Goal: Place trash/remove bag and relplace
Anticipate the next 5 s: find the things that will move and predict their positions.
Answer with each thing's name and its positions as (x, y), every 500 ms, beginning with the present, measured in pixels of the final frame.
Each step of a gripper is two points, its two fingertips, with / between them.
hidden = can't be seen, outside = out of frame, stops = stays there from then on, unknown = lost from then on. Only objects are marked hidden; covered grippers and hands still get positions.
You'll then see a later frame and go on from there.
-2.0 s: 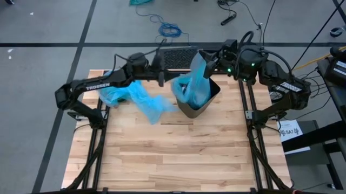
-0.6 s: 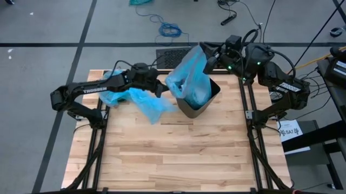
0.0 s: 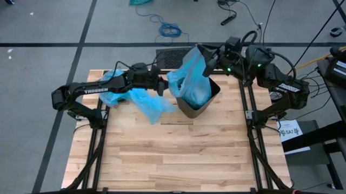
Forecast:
blue plastic trash bag: (192, 81) (192, 88) (192, 93) stops
robot's left gripper: (175, 85)/(175, 85) (176, 79)/(176, 79) (176, 80)/(176, 80) (177, 84)/(177, 84) (177, 85)/(177, 85) (177, 86)/(177, 86) (172, 84)/(172, 84) (172, 95)/(172, 95) (174, 92)/(174, 92) stops
robot's right gripper: (199, 44)/(199, 44) (193, 55)/(193, 55) (188, 71)/(188, 71) (184, 83)/(184, 83) (179, 88)/(180, 87) (176, 88)/(179, 87) (173, 90)/(176, 89) (173, 89)/(176, 89) (171, 90)/(173, 90) (174, 93)/(176, 93) (175, 92)/(175, 92)

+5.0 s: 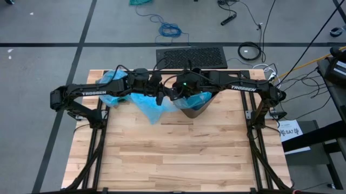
robot's right gripper: (175, 92)/(175, 92) (177, 88)/(177, 88) (183, 80)/(183, 80) (176, 94)/(177, 93) (175, 92)/(176, 92) (173, 91)/(175, 91) (174, 90)/(174, 90) (175, 91)/(175, 91) (175, 87)/(175, 87) (176, 89)/(176, 89) (173, 87)/(173, 87)

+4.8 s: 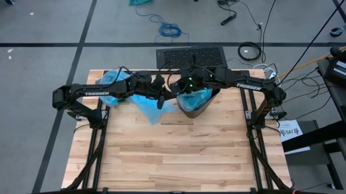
dark gray trash bin: (196, 97) (196, 97) (196, 97) (196, 97) (196, 97) (196, 97) (196, 97) (196, 97) (196, 97) (196, 101) (194, 104)
robot's left gripper: (177, 97)/(177, 97) (178, 97)/(178, 97) (179, 96)/(179, 96) (179, 96)/(179, 96) (179, 99)/(179, 99) (179, 99)/(179, 99) (178, 99)/(178, 99) (176, 96)/(176, 96) (169, 92)/(169, 92) (166, 96)/(166, 96) (166, 96)/(166, 96)
robot's right gripper: (174, 88)/(174, 88) (182, 83)/(182, 83) (188, 90)/(189, 90) (180, 92)/(184, 92) (181, 90)/(181, 90) (180, 89)/(180, 89) (182, 85)/(182, 85) (183, 89)/(184, 89) (176, 91)/(180, 91) (175, 96)/(176, 96) (176, 90)/(176, 90)

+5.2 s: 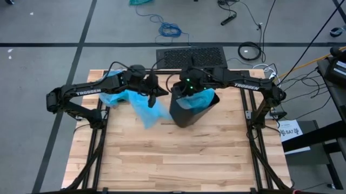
blue plastic trash bag: (195, 98) (198, 99) (200, 101) (203, 102) (200, 98) (199, 97) (197, 96) (196, 95) (197, 95) (199, 95) (201, 96)
dark gray trash bin: (193, 105) (196, 103) (199, 102) (203, 101) stops
robot's left gripper: (168, 94)/(168, 94) (175, 97)/(175, 97) (179, 100)/(179, 100) (180, 100)/(180, 100) (179, 99)/(179, 99) (179, 83)/(179, 83) (187, 90)/(187, 90) (184, 90)/(184, 90) (179, 80)/(179, 80) (180, 83)/(180, 83) (178, 85)/(178, 85)
robot's right gripper: (177, 93)/(177, 93) (177, 98)/(177, 98) (177, 101)/(177, 101) (182, 87)/(182, 87) (190, 69)/(190, 69) (184, 74)/(184, 74) (178, 71)/(178, 71) (182, 61)/(182, 61) (187, 71)/(187, 71) (202, 78)/(202, 78) (212, 93)/(212, 93)

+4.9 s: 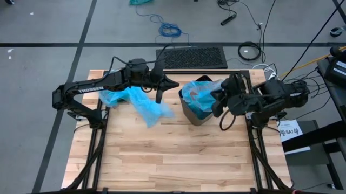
robot's left gripper: (179, 85)/(179, 85) (179, 90)/(179, 90) (182, 93)/(182, 93) (184, 95)/(184, 95) (189, 92)/(189, 92) (193, 97)/(193, 97) (187, 88)/(187, 94) (188, 84)/(188, 92) (197, 88)/(197, 97) (207, 74)/(210, 82) (208, 73)/(210, 82)
robot's right gripper: (211, 92)/(211, 92) (207, 102)/(207, 102) (204, 96)/(204, 96) (208, 89)/(207, 88) (206, 88)/(205, 87) (204, 89)/(204, 87) (204, 90)/(204, 88) (204, 85)/(204, 84) (205, 84)/(204, 82) (210, 88)/(207, 86) (217, 79)/(214, 77)

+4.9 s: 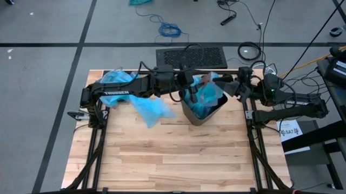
robot's left gripper: (207, 72)/(209, 80) (209, 73)/(211, 83) (207, 79)/(209, 88) (207, 79)/(208, 88) (206, 76)/(208, 85) (206, 74)/(208, 83) (208, 74)/(210, 83) (210, 77)/(211, 86) (210, 77)/(211, 86) (210, 74)/(211, 83) (210, 73)/(211, 83)
robot's right gripper: (216, 81)/(213, 79) (219, 78)/(216, 76) (224, 82)/(222, 81) (237, 87)/(237, 87) (221, 98)/(221, 98) (213, 88)/(213, 88) (209, 92)/(209, 92) (211, 93)/(211, 93) (216, 86)/(216, 86) (211, 91)/(211, 91) (212, 91)/(212, 91)

